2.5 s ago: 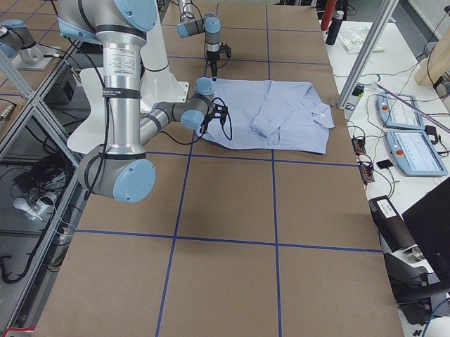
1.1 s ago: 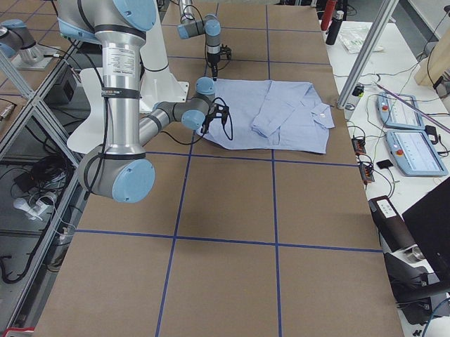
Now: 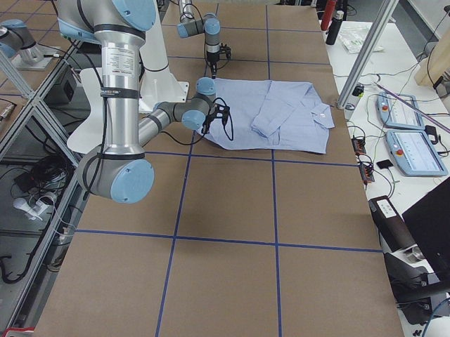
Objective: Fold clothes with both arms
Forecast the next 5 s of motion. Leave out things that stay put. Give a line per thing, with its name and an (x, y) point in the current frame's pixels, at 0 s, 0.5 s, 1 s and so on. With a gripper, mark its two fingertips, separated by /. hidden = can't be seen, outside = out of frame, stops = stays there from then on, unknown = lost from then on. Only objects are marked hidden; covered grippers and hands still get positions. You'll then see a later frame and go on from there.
light blue shirt: (266, 115) (264, 113) (262, 111) (258, 109) (255, 108) (253, 107) (261, 107) (267, 107) (270, 106) (273, 106) (275, 106)
robot's left gripper: (214, 78)/(214, 79) (213, 77)/(213, 77) (210, 69)/(210, 69) (200, 67)/(200, 67) (195, 66)/(195, 66) (207, 64)/(207, 64) (226, 56)/(226, 56) (240, 54)/(240, 54) (253, 49)/(253, 49) (262, 50)/(262, 50) (272, 54)/(272, 54)
robot's right gripper: (207, 132)/(207, 132) (207, 131)/(207, 131) (203, 125)/(203, 125) (191, 118)/(191, 118) (188, 115)/(188, 115) (204, 111)/(204, 111) (223, 109)/(223, 110) (239, 111)/(239, 111) (254, 110)/(253, 110) (273, 105)/(272, 106) (289, 109)/(289, 109)

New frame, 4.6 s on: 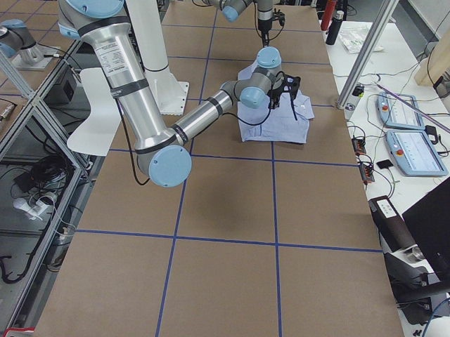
robot's left gripper: (265, 50)/(265, 50) (275, 54)/(275, 54) (281, 57)/(281, 57) (280, 61)/(280, 61) (277, 65)/(277, 65) (278, 67)/(278, 67) (279, 68)/(279, 68) (280, 68)/(280, 69) (282, 58)/(284, 65) (280, 51)/(283, 59) (279, 49)/(282, 57)
robot's right gripper: (278, 106)/(277, 106) (292, 112)/(292, 112) (298, 118)/(298, 118) (296, 122)/(296, 122) (294, 124)/(294, 124) (294, 130)/(294, 130) (294, 132)/(294, 132) (294, 132)/(294, 132) (295, 127)/(292, 137) (282, 121)/(278, 137) (259, 130)/(255, 146)

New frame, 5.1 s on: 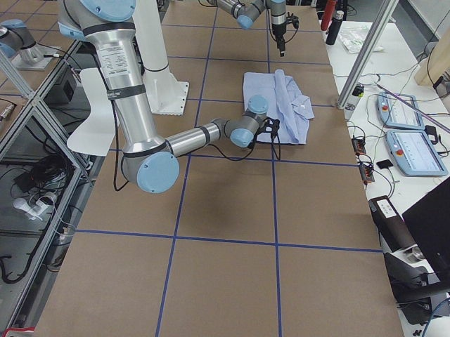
light blue shirt: (276, 108) (276, 108) (273, 110) (264, 115) (255, 120) (242, 124) (216, 126) (211, 127) stops
robot's left gripper: (279, 49)/(282, 57) (279, 49)/(282, 57) (278, 48)/(281, 56) (278, 48)/(280, 56) (277, 47)/(280, 55) (275, 45)/(277, 53) (273, 45)/(276, 52) (272, 46)/(274, 53) (266, 49)/(268, 56) (246, 58)/(248, 64) (225, 71)/(227, 77)
robot's right gripper: (257, 131)/(252, 146) (250, 132)/(246, 146) (249, 135)/(247, 142) (246, 137)/(246, 137) (228, 135)/(228, 136) (189, 129)/(189, 129) (159, 117)/(159, 117) (153, 123)/(153, 124) (166, 119)/(158, 128) (202, 104)/(192, 118) (226, 96)/(219, 113)

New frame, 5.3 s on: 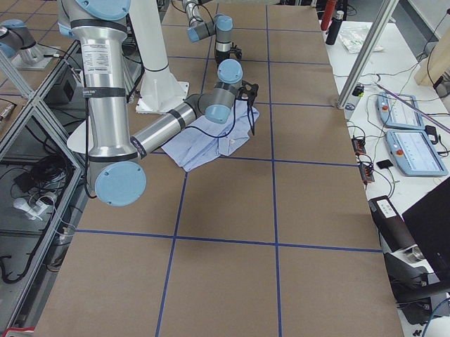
light blue shirt: (207, 128) (207, 128) (207, 128) (207, 128) (207, 128) (207, 128) (207, 128) (211, 127) (215, 126) (220, 125) (230, 120)
robot's left gripper: (220, 78)/(223, 84) (222, 84)/(225, 90) (223, 85)/(225, 90) (224, 86)/(225, 90) (224, 86)/(225, 90) (224, 87)/(226, 91) (224, 88)/(225, 90) (225, 89)/(225, 89) (232, 86)/(232, 86) (248, 86)/(248, 86) (268, 85)/(268, 85)
robot's right gripper: (235, 92)/(229, 110) (238, 90)/(233, 110) (238, 91)/(234, 110) (238, 91)/(234, 110) (238, 92)/(234, 111) (238, 93)/(234, 112) (239, 93)/(234, 112) (239, 94)/(234, 113) stops

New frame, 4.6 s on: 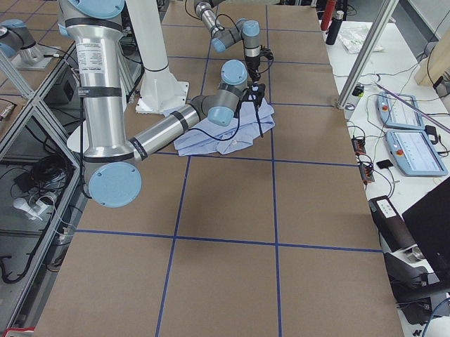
light blue shirt: (221, 124) (234, 119) (246, 114) (252, 112) (255, 111) stops
robot's left gripper: (254, 86)/(254, 86) (273, 84)/(273, 84) (290, 85)/(290, 85) (300, 86)/(300, 86) (302, 85)/(302, 85) (304, 83)/(304, 83) (302, 80)/(306, 83) (288, 71)/(293, 76) (278, 62)/(281, 66) (272, 55)/(275, 59) (272, 54)/(274, 59)
robot's right gripper: (242, 94)/(238, 113) (243, 96)/(238, 115) (244, 97)/(239, 116) (245, 97)/(240, 116) (246, 97)/(240, 116) (246, 97)/(240, 116) (245, 98)/(241, 117) (246, 103)/(244, 120) (255, 95)/(256, 108) (264, 98)/(268, 107) (259, 105)/(263, 112)

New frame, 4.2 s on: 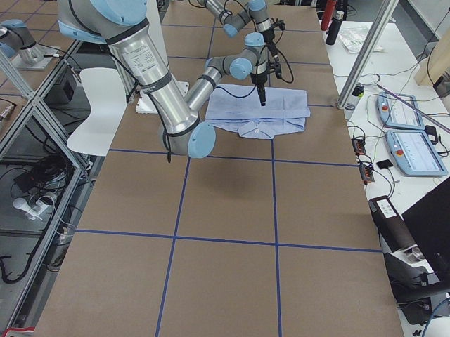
robot's right gripper: (260, 95)/(263, 106) (262, 102)/(266, 110) (257, 106)/(262, 113) (255, 110)/(260, 117) (255, 113)/(259, 120) (257, 117)/(262, 123) (257, 124)/(263, 131) (256, 127)/(262, 134) (264, 115)/(270, 123) (274, 111)/(281, 119) (276, 116)/(283, 125)

